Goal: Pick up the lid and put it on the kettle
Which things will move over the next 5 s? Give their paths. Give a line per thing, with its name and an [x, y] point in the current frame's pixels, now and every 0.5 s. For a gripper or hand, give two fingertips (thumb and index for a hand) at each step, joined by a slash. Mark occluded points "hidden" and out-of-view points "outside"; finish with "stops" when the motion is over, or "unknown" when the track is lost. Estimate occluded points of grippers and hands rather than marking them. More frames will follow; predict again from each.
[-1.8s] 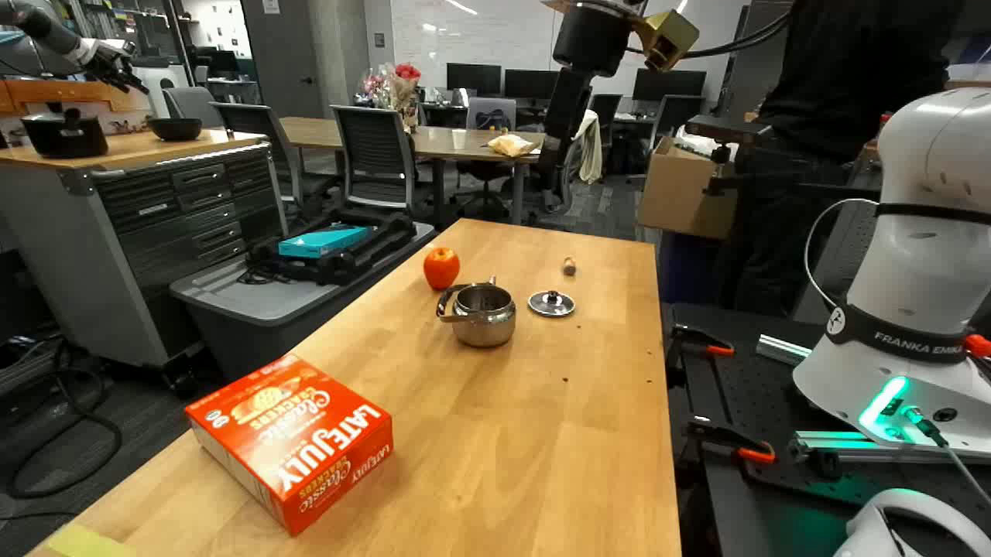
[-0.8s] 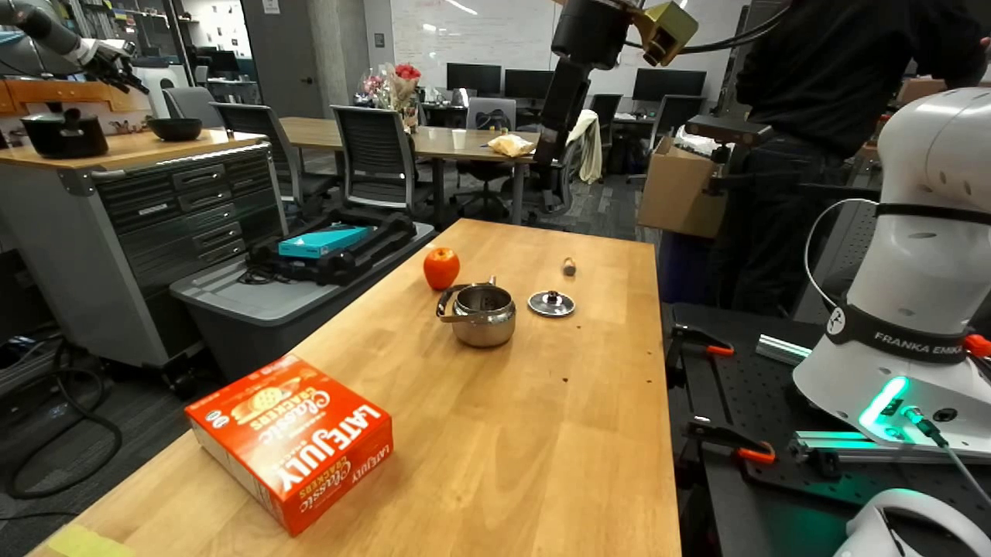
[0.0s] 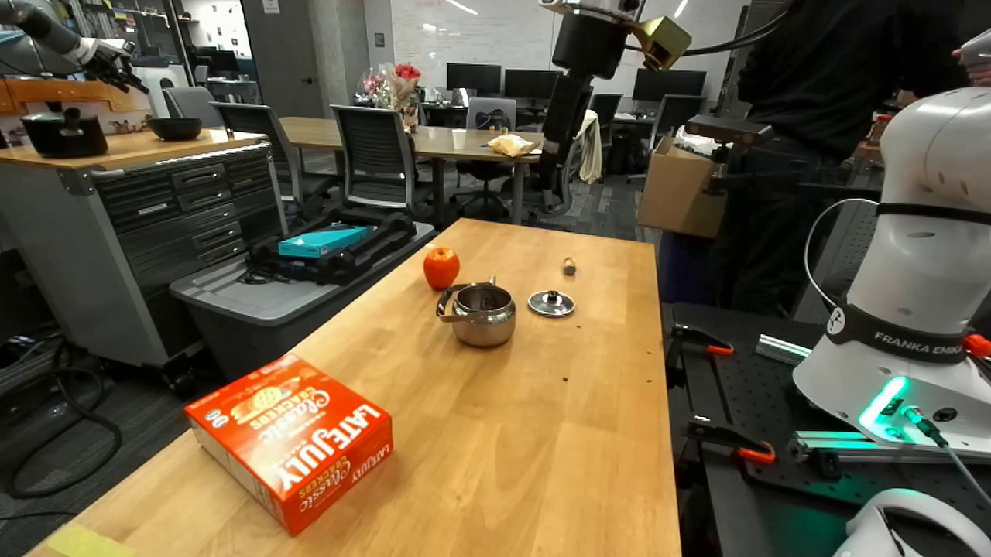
human hand on the left: outside outside outside outside outside [762, 187]/[754, 195] [665, 193]/[656, 200] [612, 198]/[604, 202] [594, 200]/[586, 204] stops
human hand on the right: outside outside outside outside outside [872, 69]/[877, 76] outside [697, 170]/[701, 176] [692, 172]/[696, 179] [683, 175]/[686, 183] [678, 176]/[681, 184]
gripper: [557, 162]/[546, 172] [564, 159]/[548, 170] [551, 163]/[535, 171] [543, 182]/[526, 192] [544, 188]/[525, 197] [547, 191]/[527, 199] [548, 192]/[528, 200] [559, 202]/[538, 210] [574, 228]/[553, 238] [571, 250]/[550, 262] [572, 265]/[552, 278]

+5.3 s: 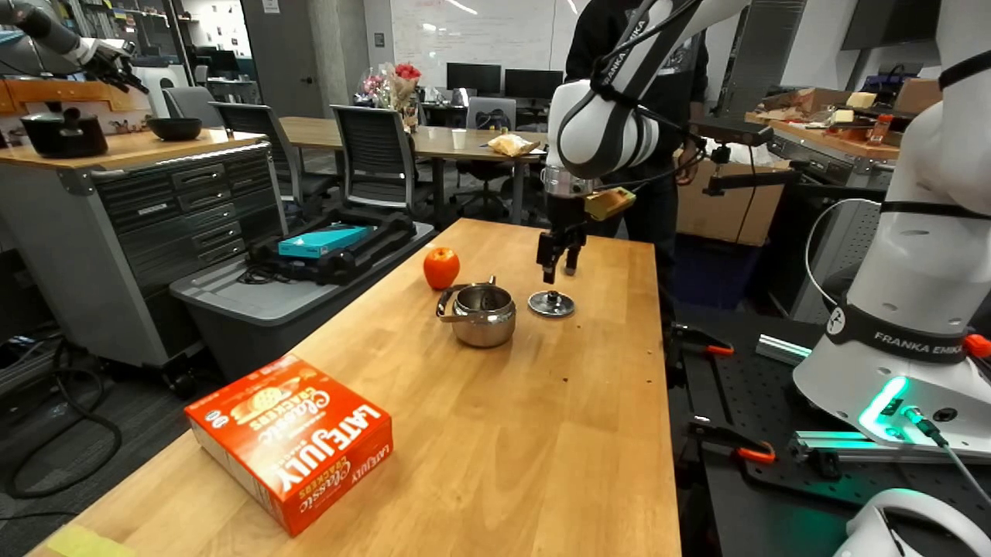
round metal lid with knob: [551, 303] [551, 303] [551, 303] [551, 304] [549, 304] [546, 300] [545, 295] [542, 282] [529, 268] [516, 262] [508, 265]
gripper: [570, 268]/[550, 283] [567, 276]/[548, 291] [565, 281]/[547, 295] [564, 290]/[548, 303] [553, 295]/[547, 300] [551, 295]/[546, 299] [550, 289]/[545, 293] [550, 276]/[545, 281] [536, 260]/[533, 265] [522, 253]/[519, 259] [515, 255]/[512, 261]

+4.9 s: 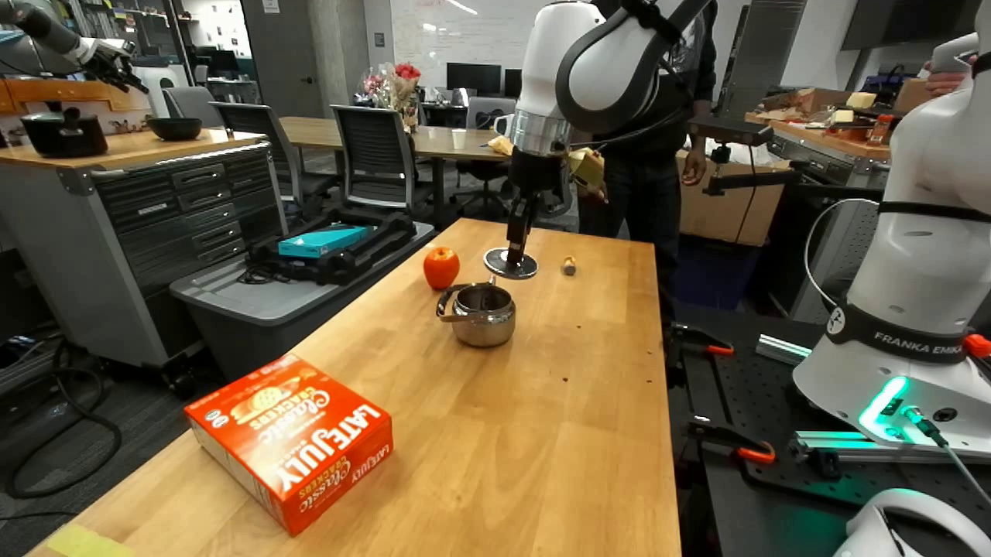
round metal lid with knob: [509, 263] [498, 276] [491, 286] [486, 294] [481, 294] [477, 294] [474, 294] [472, 294] [468, 292] stops
human hand on the right: [683, 178]/[686, 186] [682, 178]/[685, 186] [680, 178]/[683, 186] [678, 178]/[681, 186] [679, 178]/[682, 186] [680, 178]/[683, 186] [682, 177]/[685, 185] [684, 177]/[687, 184] [687, 179]/[692, 187] [692, 179]/[697, 187] [715, 153]/[722, 162]
gripper: [516, 255]/[513, 260] [504, 267]/[500, 273] [494, 278]/[490, 285] [492, 285]/[488, 292] [486, 287]/[483, 294] [483, 285]/[479, 292] [481, 285]/[477, 292] [478, 285]/[474, 291] [475, 284]/[470, 290] stops

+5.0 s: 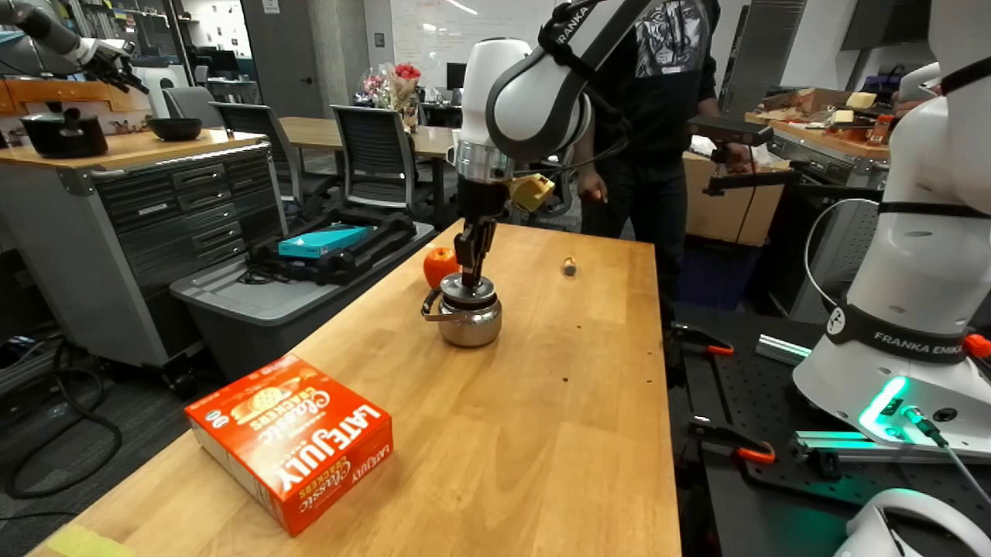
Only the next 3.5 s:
human hand on the right: [715, 153]/[722, 162] [699, 165]/[704, 173] [683, 176]/[687, 184] [684, 179]/[687, 186] [686, 178]/[689, 186] [688, 174]/[692, 181] stops
gripper: [473, 278]/[469, 284] [474, 284]/[469, 289] [477, 289]/[472, 295] [482, 286]/[472, 299] [498, 267]/[484, 286] [545, 245]/[537, 262] [582, 240]/[577, 255] [584, 240]/[579, 255]

